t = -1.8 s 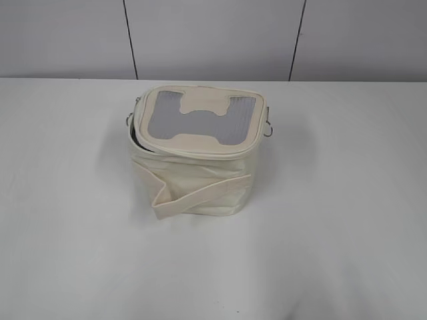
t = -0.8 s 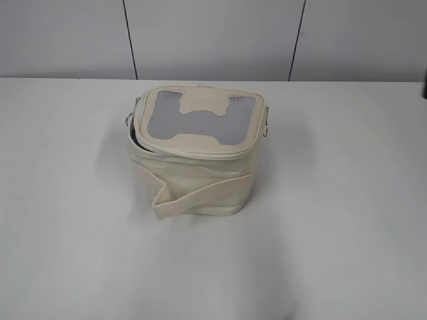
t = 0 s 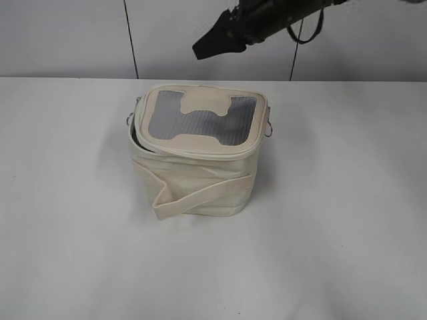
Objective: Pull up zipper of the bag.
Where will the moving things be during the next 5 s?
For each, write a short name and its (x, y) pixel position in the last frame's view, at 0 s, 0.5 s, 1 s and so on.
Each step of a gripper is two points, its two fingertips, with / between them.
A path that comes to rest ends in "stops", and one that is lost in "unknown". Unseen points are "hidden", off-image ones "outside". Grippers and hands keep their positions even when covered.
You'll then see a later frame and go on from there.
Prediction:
metal ring zipper pull: (131, 113) (131, 113) (130, 113) (130, 112) (129, 111) (129, 110) (129, 108) (129, 142) (144, 169) (182, 175) (183, 177)
robot's left gripper: outside outside outside (30, 74)/(52, 91) (99, 102)/(112, 123) (126, 102)/(135, 122) (136, 118)/(136, 118) (109, 149)/(109, 149) (169, 188)/(169, 188) (172, 185)/(180, 203) (89, 89)/(103, 97)
robot's right gripper: (190, 54)/(199, 49) (168, 81)/(177, 77) (170, 91)/(173, 89) (169, 90)/(170, 90) (169, 90)/(170, 89) (169, 90)/(170, 89) (169, 89)/(170, 89) (168, 89)/(169, 89) (166, 89)/(167, 89) (174, 84)/(183, 84) (250, 63)/(259, 67)

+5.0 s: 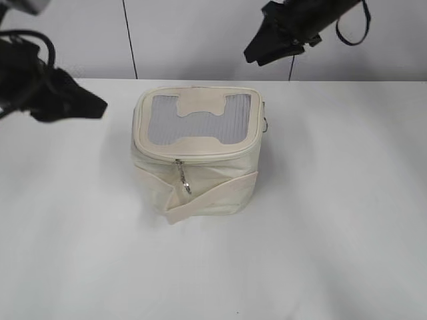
metal ring zipper pull: (183, 177) (182, 178) (182, 178) (181, 178) (181, 176) (181, 176) (183, 176) (184, 176) (181, 175) (175, 171) (169, 167)
metal ring zipper pull: (265, 119) (265, 119) (264, 119) (264, 120) (264, 120) (264, 120) (264, 120) (265, 128) (256, 149) (222, 155) (187, 161)
robot's left gripper: (91, 103)/(105, 111) (183, 33)/(191, 39) (227, 75)/(234, 85) (228, 89)/(231, 93) (229, 92)/(229, 92) (229, 91)/(229, 92) (229, 91)/(229, 92) (228, 91)/(228, 91) (229, 90)/(229, 91) (241, 93)/(241, 94) (244, 92)/(245, 92)
robot's right gripper: (244, 58)/(254, 62) (301, 116)/(312, 116) (285, 127)/(298, 127) (281, 130)/(293, 130) (261, 132)/(274, 128) (259, 131)/(272, 127) (255, 118)/(263, 115) (263, 135)/(263, 135) (269, 167)/(269, 166) (206, 202)/(206, 201) (160, 171)/(161, 171)

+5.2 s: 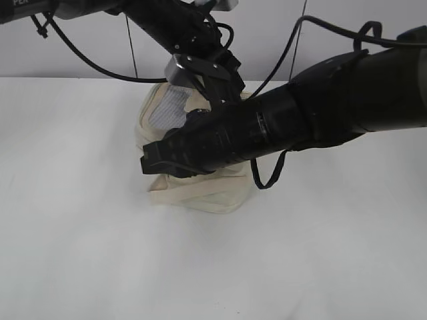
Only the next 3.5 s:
robot's left gripper: (244, 91)/(244, 91) (224, 71)/(232, 72) (156, 45)/(166, 46) outside stops
robot's right gripper: (144, 169)/(144, 169) (180, 213)/(202, 204) (321, 239)/(346, 225) outside stops

